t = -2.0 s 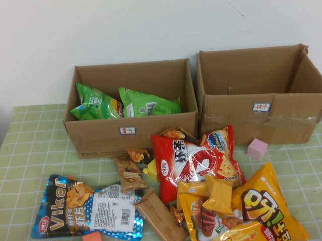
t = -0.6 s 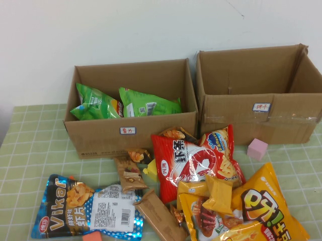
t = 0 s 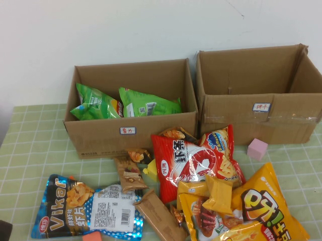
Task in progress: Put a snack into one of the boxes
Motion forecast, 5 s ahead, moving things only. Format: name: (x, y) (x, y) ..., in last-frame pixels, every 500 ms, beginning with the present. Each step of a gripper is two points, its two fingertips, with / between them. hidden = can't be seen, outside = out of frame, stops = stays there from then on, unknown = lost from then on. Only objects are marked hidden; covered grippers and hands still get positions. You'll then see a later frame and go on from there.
blue Vikar shrimp chips bag: (88, 208) (88, 208) (88, 208) (88, 208) (88, 208) (89, 208) (87, 193) (84, 170) (80, 146) (122, 59) (139, 80)
brown biscuit packet with picture: (130, 173) (130, 173) (130, 173) (130, 173) (130, 173) (130, 174) (129, 176) (128, 179) (127, 182) stops
robot's left gripper: (1, 226)/(1, 225) (9, 199)/(9, 199) (15, 199)/(15, 199) (50, 196)/(55, 198) (97, 206)/(110, 227) (105, 206)/(118, 237) (105, 215)/(117, 237) (98, 216)/(104, 225) (94, 150)/(103, 159) (132, 68)/(141, 77) (150, 88)/(155, 96)

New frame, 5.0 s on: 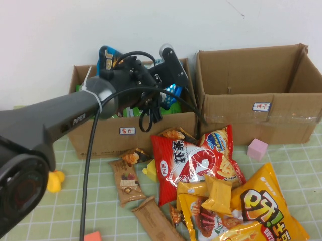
blue Vikar shrimp chips bag: (139, 80) (134, 93) stops
brown biscuit packet with picture: (127, 182) (127, 182) (127, 182) (127, 182) (127, 182) (127, 182) (127, 182) (127, 182) (129, 185) (126, 170) (122, 156)
robot's left gripper: (150, 88)/(155, 96) (135, 90)/(149, 109) (163, 96)/(166, 99) (153, 188)/(153, 188) (136, 217)/(136, 217) (113, 196)/(139, 196) (124, 180)/(151, 179) (116, 181)/(140, 182) (123, 195)/(146, 193) (127, 198)/(142, 199) (127, 175)/(132, 177)

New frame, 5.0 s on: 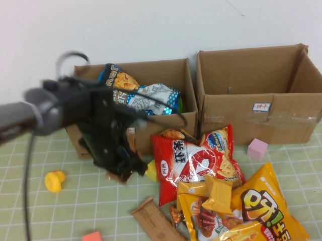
brown biscuit packet with picture: (122, 156) (201, 58) (238, 37) hidden hidden hidden hidden hidden hidden hidden hidden
robot's left gripper: (127, 175)/(132, 177) (202, 84)/(209, 87) (240, 59)/(245, 61) (229, 76)/(249, 83) (211, 17)/(212, 18) (207, 31)/(207, 31) (179, 93)/(179, 93) (77, 169)/(77, 169) outside outside outside

